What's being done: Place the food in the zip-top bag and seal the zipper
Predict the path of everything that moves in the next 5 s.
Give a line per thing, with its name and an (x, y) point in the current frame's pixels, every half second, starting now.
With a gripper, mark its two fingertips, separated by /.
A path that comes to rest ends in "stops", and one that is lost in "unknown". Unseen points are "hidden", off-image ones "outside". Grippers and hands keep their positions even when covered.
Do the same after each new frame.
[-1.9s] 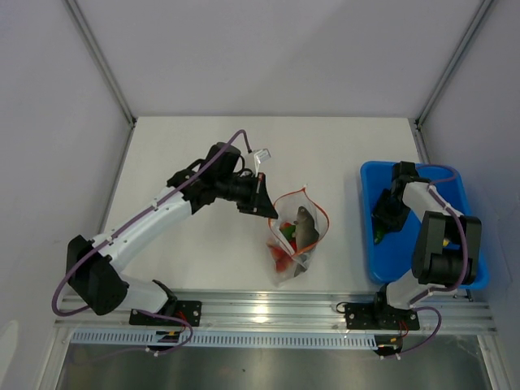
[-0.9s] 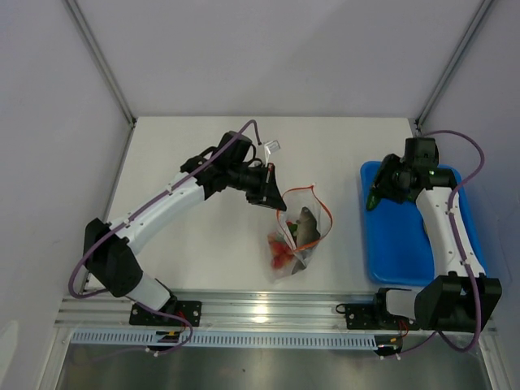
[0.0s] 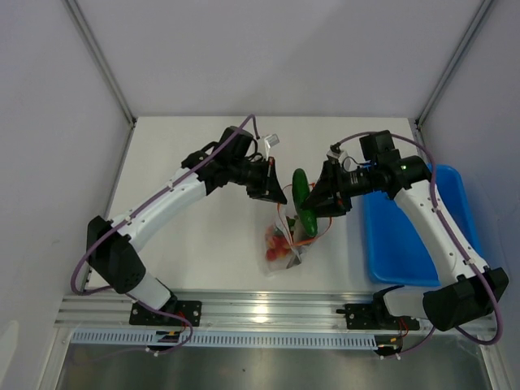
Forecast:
green cucumber: (304, 203) (306, 212) (304, 213) (299, 212) (297, 219) (297, 223) (295, 225) (293, 228) (292, 230) stops
robot's left gripper: (286, 201)/(286, 201) (282, 203)/(282, 203) (283, 204)/(283, 204) (284, 205)/(284, 205) (287, 203)/(287, 203) (288, 203)/(288, 203) (287, 204)/(287, 204) (285, 210)/(285, 210) (283, 215)/(283, 215) stops
robot's right gripper: (302, 207)/(308, 215) (304, 220)/(313, 231) (298, 211)/(307, 222) (292, 210)/(304, 216) (290, 231)/(302, 233) (285, 225)/(305, 228) (337, 177)/(352, 188) (388, 183)/(409, 197) (410, 216)/(437, 226) (422, 226)/(448, 235) (422, 223)/(447, 231)

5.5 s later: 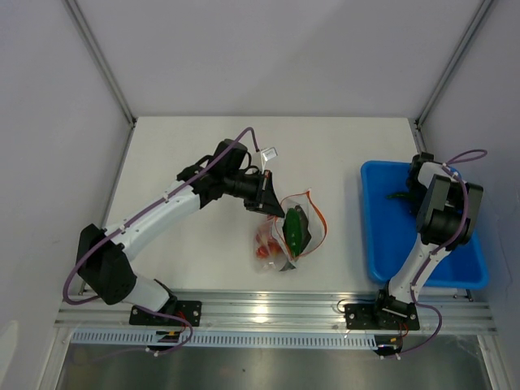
yellow-orange mango: hidden hidden hidden (410, 227) (392, 205) (337, 191) (312, 209) (307, 223) (308, 227) stops
robot's left gripper: (284, 215)/(284, 215) (284, 214)/(284, 214) (284, 214)/(284, 214) (284, 214)/(284, 214) (285, 214)/(285, 214) (288, 209)/(288, 209) (290, 207)/(290, 207) (291, 206)/(291, 206) (291, 206)/(291, 206) (291, 206)/(291, 206) (287, 213)/(287, 213)
robot's right gripper: (429, 225)/(453, 230) (431, 231)/(450, 235) (427, 230)/(442, 233) (412, 218)/(426, 224) (390, 190)/(404, 199) (328, 172)/(342, 178) (301, 193)/(315, 197) (295, 207)/(311, 210) (301, 192)/(325, 198) (377, 162)/(392, 178) (402, 188)/(415, 208)

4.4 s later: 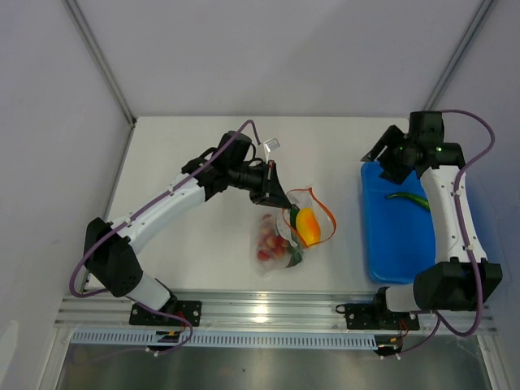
clear zip-top bag with orange zipper: (291, 232) (289, 233) (291, 236) (290, 236) (289, 236) (288, 236) (285, 236) (284, 234) (288, 232) (293, 230) (303, 232)
green cucumber: (297, 229) (295, 230) (297, 232) (296, 232) (296, 233) (294, 233) (291, 233) (289, 232) (296, 231) (303, 229) (310, 234)
yellow-orange mango: (308, 227) (307, 229) (310, 232) (309, 233) (308, 234) (307, 234) (304, 235) (302, 232) (310, 223) (318, 215) (326, 229)
green chili pepper: (411, 199) (411, 199) (411, 199) (411, 199) (411, 200) (410, 215) (388, 191) (337, 179) (319, 194) (303, 209) (311, 222)
grey toy fish: (301, 235) (301, 236) (301, 239) (300, 239) (298, 240) (297, 240) (294, 240) (290, 239) hidden hidden hidden
bunch of red fruit with leaves: (274, 241) (272, 242) (272, 243) (271, 243) (269, 243) (268, 243) (265, 243) (265, 241) (273, 242) (281, 242) (288, 247)
robot's left gripper: (291, 206)/(291, 206) (288, 210)/(288, 210) (287, 218)/(287, 218) (287, 216)/(287, 216) (286, 216)/(286, 216) (286, 216)/(286, 216) (282, 215)/(282, 215) (280, 212)/(280, 212) (285, 207)/(285, 207) (295, 197)/(295, 197) (296, 198)/(296, 198)
robot's right gripper: (363, 160)/(380, 174) (399, 185)/(413, 205) (416, 193)/(426, 215) (419, 194)/(428, 217) (421, 197)/(429, 217) (420, 212)/(423, 218) (401, 195)/(404, 199) (320, 168)/(325, 171) (293, 186)/(298, 188) (299, 202)/(304, 203) (305, 213)/(311, 213)

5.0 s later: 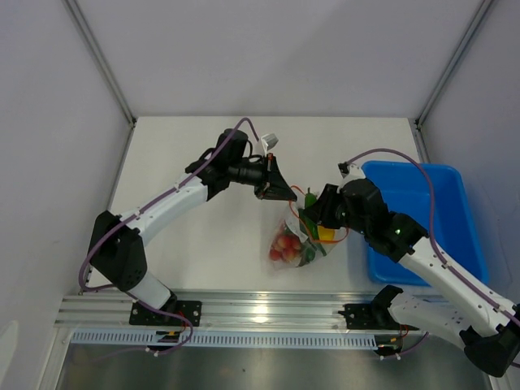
clear zip-top bag with orange zipper: (303, 232) (304, 234) (303, 235) (294, 232) (293, 234) (293, 234) (290, 237) (293, 239) (307, 241) (301, 248) (295, 251)
green cucumber: (310, 234) (311, 237) (310, 238) (299, 232) (297, 230) (297, 231) (296, 234) (298, 242) (306, 249) (306, 254) (301, 255)
yellow-orange mango: (326, 228) (326, 233) (324, 238) (314, 234) (313, 236) (313, 237) (312, 238) (307, 230) (308, 226) (305, 231) (301, 231)
green chili pepper: (311, 222) (312, 228) (311, 231) (308, 237) (294, 247) (281, 249) (277, 251) (283, 260) (308, 267) (300, 275) (290, 278)
grey toy fish: hidden hidden hidden hidden (299, 236) (299, 236) (296, 238) hidden (322, 250) hidden hidden
bunch of red fruit with leaves: (288, 247) (288, 249) (286, 248) (273, 240) (271, 239) (271, 239) (268, 238) (279, 247) (301, 258) (291, 261) (283, 261)
robot's left gripper: (296, 198)/(296, 198) (296, 199)/(296, 199) (296, 199)/(296, 199) (298, 204)/(298, 204) (299, 207)/(299, 207) (299, 207)/(299, 207) (297, 210)/(297, 210) (296, 218)/(296, 218) (302, 230)/(302, 230) (301, 232)/(301, 232) (293, 228)/(310, 230)
robot's right gripper: (306, 212)/(311, 213) (303, 223)/(308, 223) (309, 225)/(314, 224) (291, 222)/(303, 221) (309, 214)/(326, 215) (325, 222)/(336, 224) (323, 232)/(329, 232) (324, 235)/(324, 235) (313, 208)/(313, 208) (307, 217)/(307, 217) (311, 218)/(311, 218)

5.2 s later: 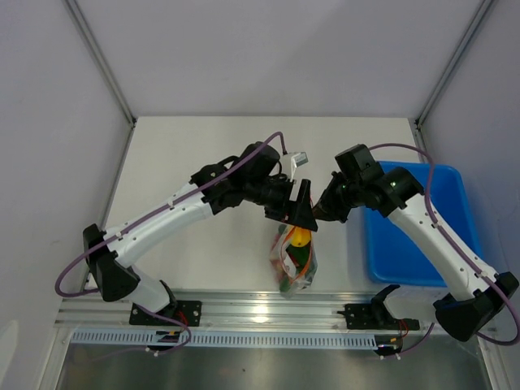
clear zip-top bag with orange zipper: (294, 251) (291, 254) (291, 253) (292, 253) (287, 258) (278, 268) (274, 274) stops
green cucumber: (299, 253) (292, 254) (293, 254) (298, 257) (295, 264) (282, 272) (278, 276) (278, 277) (279, 276) (280, 274) (283, 272)
yellow-orange mango: (301, 231) (295, 233) (297, 232) (302, 235) (298, 244) (293, 261) (292, 270) (293, 270) (296, 269) (295, 267) (294, 264)
green chili pepper: (289, 278) (288, 280) (286, 280) (286, 281) (278, 284) (265, 289) (259, 294) (261, 297) stops
grey toy fish: hidden hidden hidden (307, 258) (301, 262) (290, 268) (284, 272) stops
bunch of red fruit with leaves: (282, 260) (284, 262) (284, 262) (284, 262) (275, 266) (260, 272) (252, 275) stops
robot's left gripper: (297, 224)/(316, 229) (290, 229)/(311, 236) (291, 231)/(307, 236) (298, 236)/(298, 236) (287, 238)/(287, 238) (279, 244)/(279, 244) (278, 249)/(278, 249) (273, 254)/(273, 254) (273, 253)/(273, 253) (276, 249)/(276, 249) (280, 250)/(280, 250)
robot's right gripper: (309, 215)/(309, 215) (306, 216)/(306, 216) (305, 218)/(305, 218) (302, 217)/(305, 222) (317, 202)/(337, 223) (307, 217)/(321, 214) (311, 223)/(321, 220) (310, 237)/(318, 237) (290, 230)/(309, 242) (296, 224)/(307, 235) (293, 232)/(293, 233)

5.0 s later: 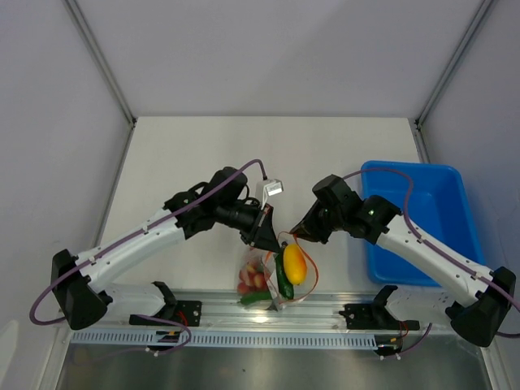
clear zip-top bag with orange zipper: (277, 273) (277, 269) (282, 270) (285, 269) (286, 268) (284, 266) (274, 266) (266, 269) (269, 282) stops
green cucumber: (283, 272) (279, 270) (280, 270) (283, 270) (287, 271) (289, 272) (282, 274) (272, 277) (272, 293) stops
yellow-orange mango: (294, 264) (287, 263) (292, 264) (295, 264) (294, 265) (288, 265) (271, 268) (258, 272) (258, 284) stops
green chili pepper: (263, 297) (265, 294) (271, 294) (276, 294) (279, 294) (281, 293) (280, 289) (276, 288) (275, 305) stops
grey toy fish: (285, 269) (284, 265) hidden hidden hidden hidden (290, 266) (285, 276) (290, 297) (292, 299) (294, 294)
bunch of red fruit with leaves: (253, 276) (258, 278) (267, 279) (272, 280) hidden hidden hidden hidden (302, 284) (303, 280) (302, 275)
robot's left gripper: (280, 250)/(280, 250) (272, 240)/(284, 254) (288, 222)/(309, 247) (288, 219)/(316, 237) (293, 229)/(319, 245) (300, 241)/(300, 241) (279, 239)/(279, 239) (278, 255)/(278, 255) (279, 274)/(279, 274) (280, 272)/(280, 272) (282, 259)/(282, 268)
robot's right gripper: (293, 232)/(294, 233) (298, 222)/(298, 222) (301, 219)/(301, 219) (305, 216)/(305, 216) (308, 215)/(308, 215) (308, 215)/(308, 215) (299, 201)/(320, 222) (304, 228)/(320, 224) (295, 251)/(298, 240) (292, 255)/(291, 251) (286, 251)/(286, 251)

